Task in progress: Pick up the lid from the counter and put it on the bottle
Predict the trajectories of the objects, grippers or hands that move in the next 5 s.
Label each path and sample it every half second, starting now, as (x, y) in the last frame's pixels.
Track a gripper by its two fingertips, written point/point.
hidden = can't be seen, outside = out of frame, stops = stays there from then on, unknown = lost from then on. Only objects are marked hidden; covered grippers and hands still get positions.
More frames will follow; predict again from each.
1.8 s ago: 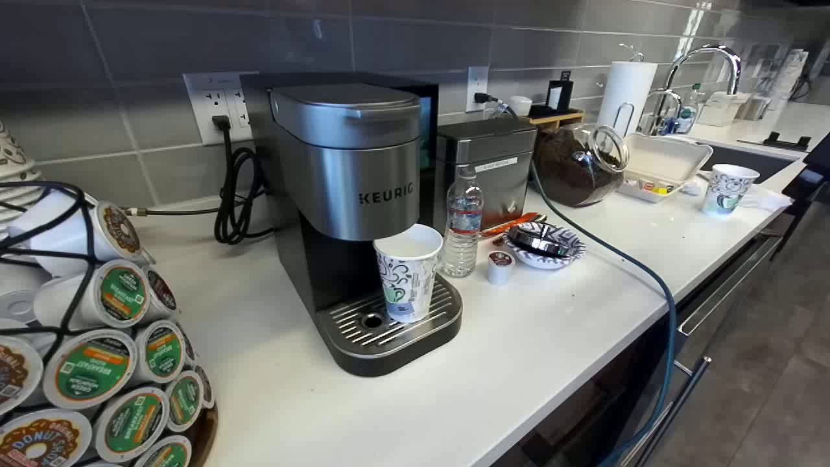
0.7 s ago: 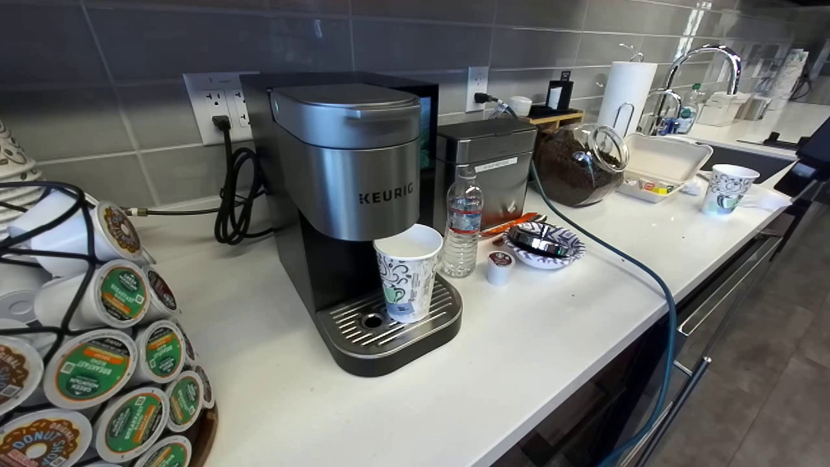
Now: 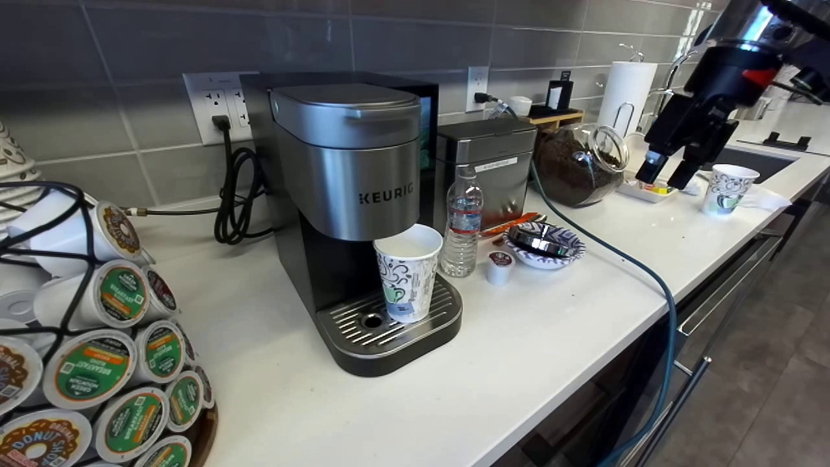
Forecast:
round shiny metal lid: (537, 240) (537, 240) (537, 240) (537, 240) (537, 240) (537, 240) (537, 240) (536, 240) (535, 241) (536, 240) (549, 213)
gripper: (674, 187)/(645, 183) (655, 189)/(625, 180) (606, 205)/(577, 196) (585, 211)/(554, 202) (577, 219)/(550, 206) (569, 236)/(542, 224) (558, 234)/(532, 221) (552, 233)/(526, 220) (544, 236)/(528, 228) (546, 232)/(532, 228) (553, 206)/(540, 199)

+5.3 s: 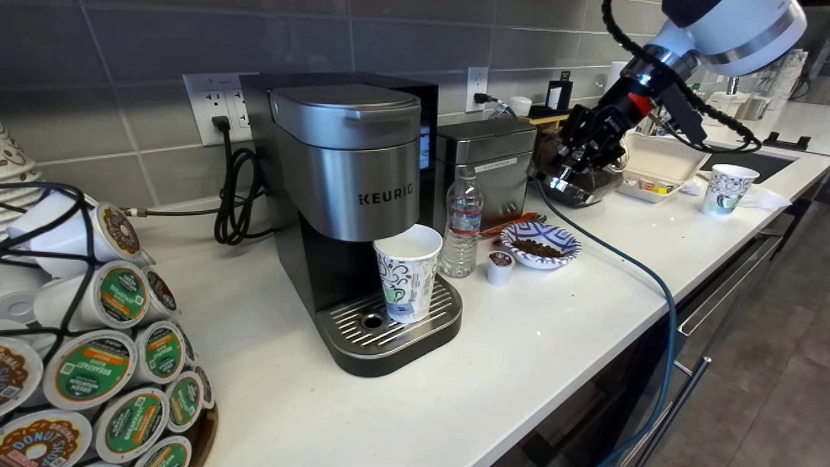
round shiny metal lid: (562, 187) (596, 156) (619, 143) (637, 126) (632, 132) (626, 136) (619, 139) (615, 142) (612, 145) stops
gripper: (568, 180)/(555, 170) (612, 162)/(600, 146) (634, 148)/(625, 129) (650, 129)/(643, 110) (645, 139)/(639, 120) (638, 139)/(635, 121) (630, 144)/(627, 127) (624, 146)/(621, 129) (625, 151)/(622, 134) (623, 151)/(619, 134) (627, 157)/(621, 127)

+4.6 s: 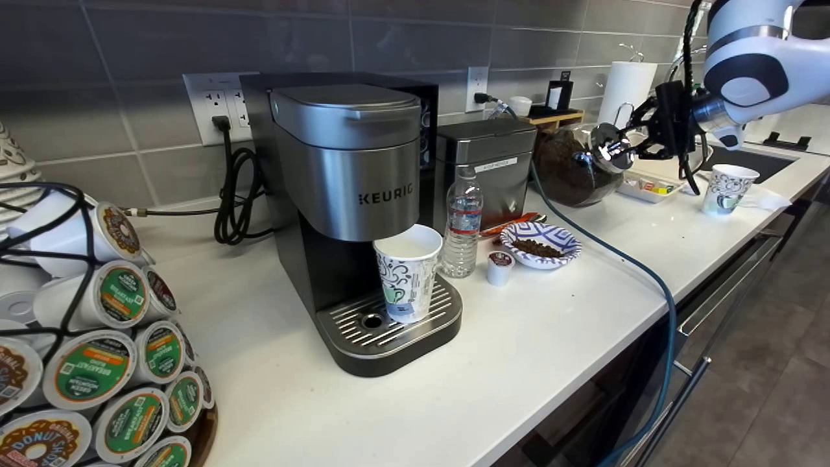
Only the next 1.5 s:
gripper: (623, 152)/(619, 134) (632, 158)/(623, 125) (683, 146)/(663, 113) (758, 116)/(742, 79)

